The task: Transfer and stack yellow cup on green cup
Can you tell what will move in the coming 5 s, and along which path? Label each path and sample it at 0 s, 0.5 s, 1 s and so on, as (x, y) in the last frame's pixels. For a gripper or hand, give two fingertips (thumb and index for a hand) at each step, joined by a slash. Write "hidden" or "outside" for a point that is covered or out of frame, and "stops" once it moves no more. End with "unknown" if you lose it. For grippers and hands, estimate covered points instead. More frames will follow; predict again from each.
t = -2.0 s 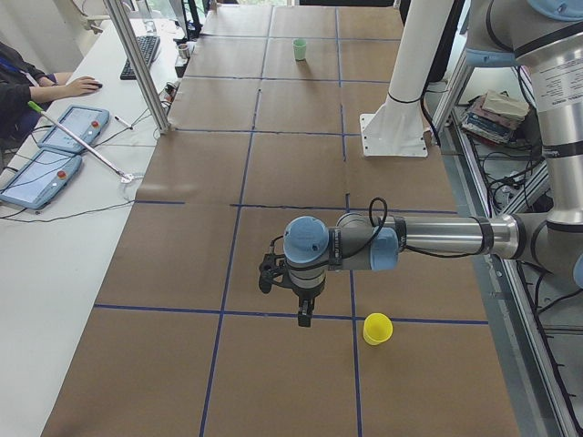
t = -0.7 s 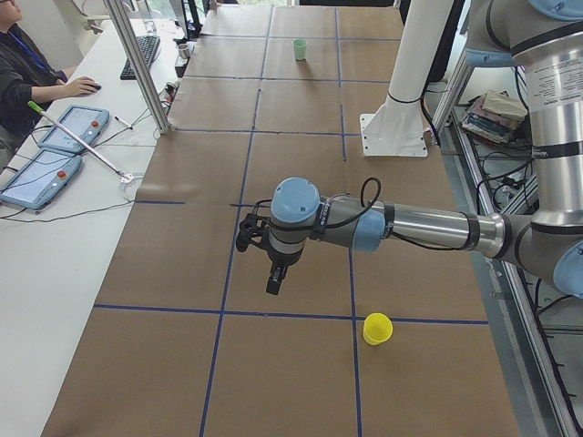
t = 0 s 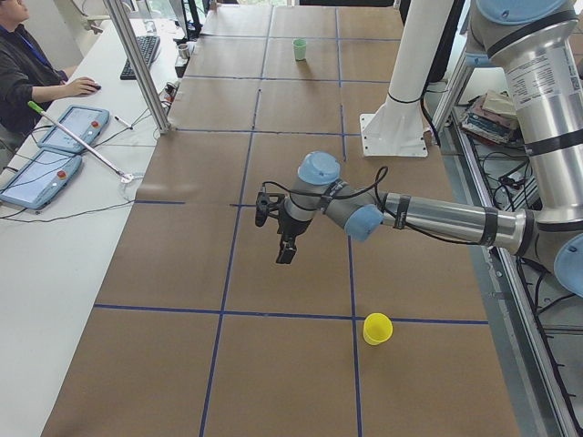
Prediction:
hand on the right: (90, 80)/(100, 86) (91, 80)/(101, 85) (91, 80)/(101, 85) (91, 80)/(101, 85) (91, 80)/(101, 86) (91, 80)/(101, 85) (92, 80)/(102, 85) (94, 77)/(104, 81) (104, 61)/(114, 64) (115, 46)/(126, 49) (136, 41)/(146, 42)
robot's left gripper: (279, 263)/(280, 237) (299, 256)/(293, 234) (320, 273)/(304, 255) (345, 280)/(320, 268) (365, 286)/(337, 278) (379, 307)/(351, 299) (387, 319)/(359, 310) (391, 326)/(362, 317) (392, 332)/(362, 322) (392, 336)/(362, 326) (391, 342)/(361, 332)

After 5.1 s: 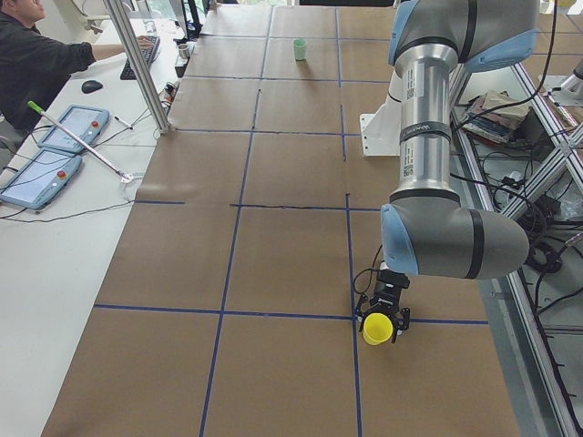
yellow cup: (377, 329) (378, 330) (379, 331) (372, 340) (356, 344) (315, 338) (268, 299) (230, 253) (229, 194) (228, 134) (229, 102)
hand on the right: (139, 40)/(150, 41) (137, 37)/(148, 39) (94, 79)/(104, 84) (93, 80)/(103, 85) (93, 80)/(103, 85) (93, 80)/(103, 85) (118, 59)/(128, 62) (136, 44)/(147, 46) (119, 58)/(129, 61) (102, 73)/(112, 77) (93, 80)/(103, 85)
robot's left gripper: (391, 344)/(361, 333) (390, 347)/(361, 337) (386, 349)/(363, 341) (385, 359)/(362, 351) (362, 367)/(339, 357) (322, 360)/(300, 349) (258, 319)/(241, 307) (223, 268)/(218, 254) (202, 195)/(207, 185) (205, 128)/(214, 119) (221, 108)/(229, 100)
robot's right gripper: (304, 4)/outside (304, 4)/outside (304, 4)/outside (304, 4)/outside (304, 5)/outside (305, 6)/outside (305, 6)/outside (305, 6)/outside (305, 6)/outside (298, 5)/outside (280, 10)/(281, 4)

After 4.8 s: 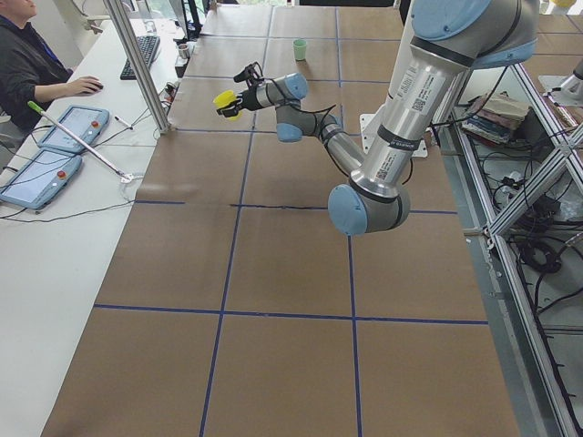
yellow cup: (227, 104) (231, 100) (235, 96) (242, 97) (249, 98) stops
hand on the right: (93, 80)/(103, 85) (92, 80)/(102, 85) (92, 80)/(102, 85) (102, 62)/(112, 66) (112, 44)/(122, 46) (88, 61)/(96, 59) (67, 76)/(74, 71) (67, 76)/(73, 71) (67, 76)/(72, 72) outside outside
robot's left gripper: (217, 114)/(226, 105) (222, 107)/(228, 98) (229, 107)/(232, 98) (242, 108)/(244, 99) stops
robot's right gripper: (288, 6)/outside (274, 14)/(275, 8) (259, 23)/(263, 18) (236, 40)/(242, 32) (231, 62)/(236, 52) (243, 84)/(245, 72) (250, 92)/(251, 81) (252, 95)/(252, 85) (250, 99)/(250, 90) (250, 99)/(251, 94) (251, 100)/(251, 95)

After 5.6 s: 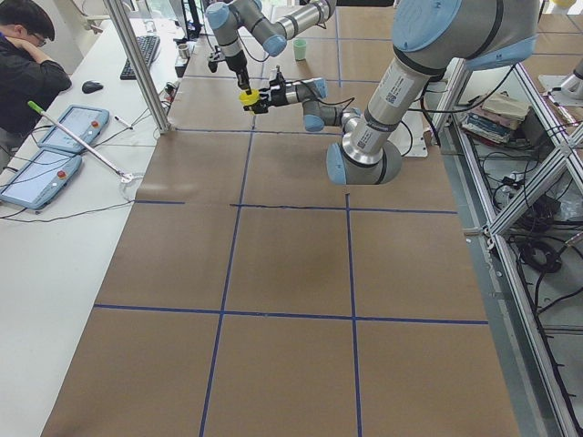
yellow cup: (250, 98) (249, 98) (249, 97) (249, 97) (234, 75) (225, 60) (227, 49) (247, 39) (266, 28) (283, 23) (295, 24)
robot's left gripper: (244, 110)/(247, 100) (244, 110)/(246, 101) (245, 108)/(249, 96) (245, 109)/(249, 98) (245, 114)/(250, 103) (243, 115)/(248, 105) (220, 116)/(228, 106) (204, 149)/(215, 136) (210, 174)/(220, 157) (221, 184)/(232, 167) (228, 193)/(238, 175)
robot's right gripper: (252, 100)/(252, 97) (252, 98)/(252, 98) (251, 98)/(251, 97) (251, 95)/(251, 95) (238, 75)/(238, 75) (223, 54)/(223, 54) (228, 47)/(228, 47) (246, 34)/(246, 34) (262, 22)/(262, 22) (284, 20)/(284, 20) (293, 22)/(293, 21)

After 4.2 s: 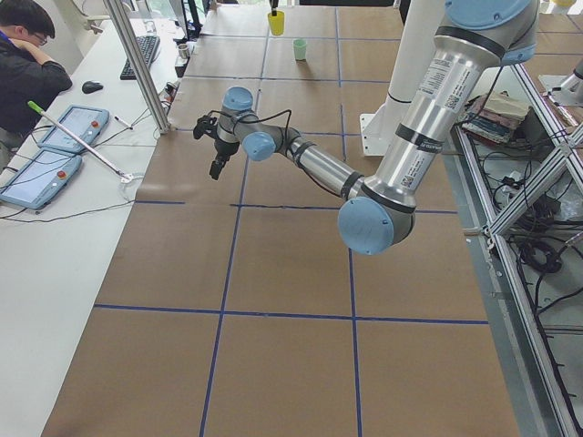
yellow cup: (276, 23) (290, 23) (296, 26) (298, 30) (300, 34) (300, 38) (300, 42) stops
robot's left gripper: (215, 179)/(226, 162) (226, 191)/(236, 173) (229, 193)/(238, 175) (228, 193)/(238, 175) (228, 193)/(238, 175) (228, 192)/(238, 174) (228, 192)/(238, 174) (231, 196)/(241, 177) (224, 231)/(239, 209) (238, 286)/(251, 258) (261, 313)/(270, 282)
robot's right gripper: (273, 20)/(273, 20) (290, 21)/(290, 20) (295, 24)/(295, 24) (297, 29)/(297, 29) (297, 31)/(297, 31) (296, 33)/(295, 32) (295, 36)/(293, 31) (296, 25)/(292, 16) (303, 8)/outside (307, 5)/outside (307, 5)/outside

